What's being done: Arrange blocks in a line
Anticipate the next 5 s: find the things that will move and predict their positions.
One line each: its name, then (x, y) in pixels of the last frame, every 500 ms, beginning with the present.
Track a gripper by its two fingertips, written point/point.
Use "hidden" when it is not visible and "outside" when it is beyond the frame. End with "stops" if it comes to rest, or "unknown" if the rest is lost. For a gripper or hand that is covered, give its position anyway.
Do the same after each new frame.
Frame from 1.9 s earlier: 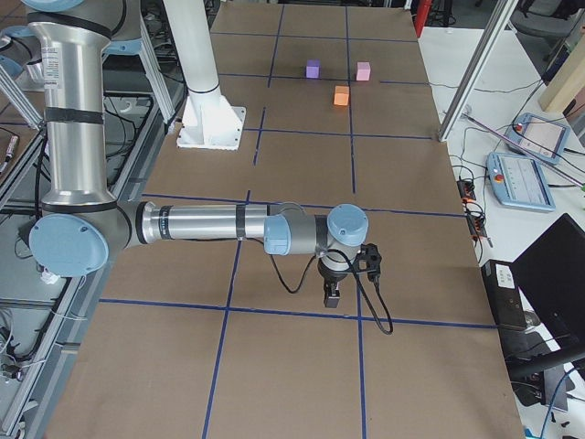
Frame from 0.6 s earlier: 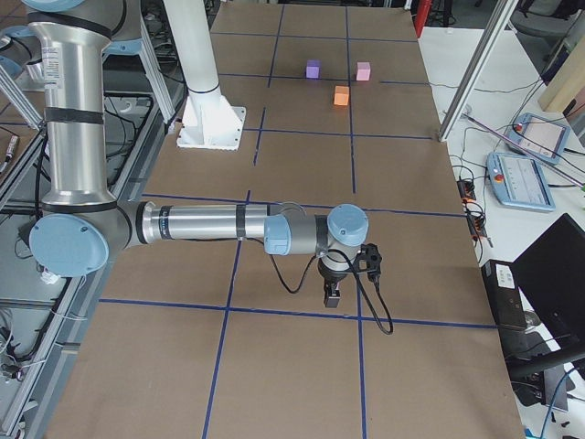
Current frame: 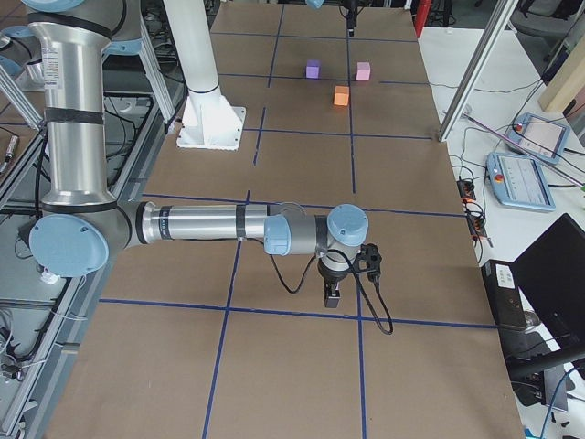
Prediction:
orange block: (341, 95) (341, 95) (341, 95) (341, 95) (341, 95) (341, 95) (343, 87) (347, 69) (351, 51) (348, 37) (343, 25)
right gripper: (351, 37)/(351, 30) (349, 64)/(349, 57) (345, 86)/(346, 78) (341, 96)/(341, 88) (341, 99)/(341, 90) (341, 100)/(341, 92) (343, 92)/(343, 84) (346, 73)/(347, 65) (350, 54)/(351, 47) (348, 40)/(348, 33) (343, 29)/(343, 22)

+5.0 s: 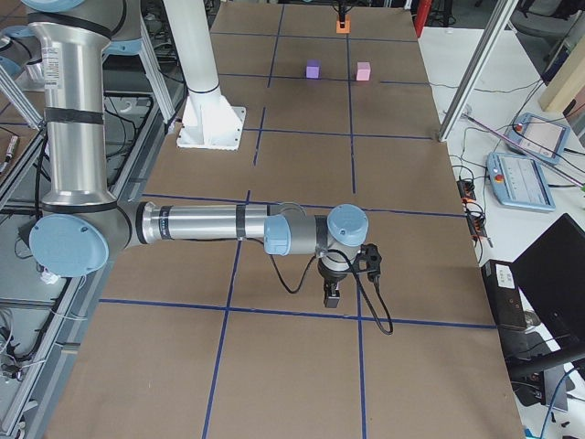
orange block: (343, 25) (343, 38) (343, 50) (340, 58) (338, 65) (336, 70) stops
right gripper: (343, 28)/(343, 22) (343, 42)/(343, 35) (343, 53)/(343, 46) (340, 60)/(341, 54) (338, 68)/(339, 61) (336, 73)/(338, 67) (336, 74)/(338, 67) (337, 74)/(338, 67) (339, 71)/(340, 63) (345, 50)/(345, 43) (350, 28)/(351, 22)

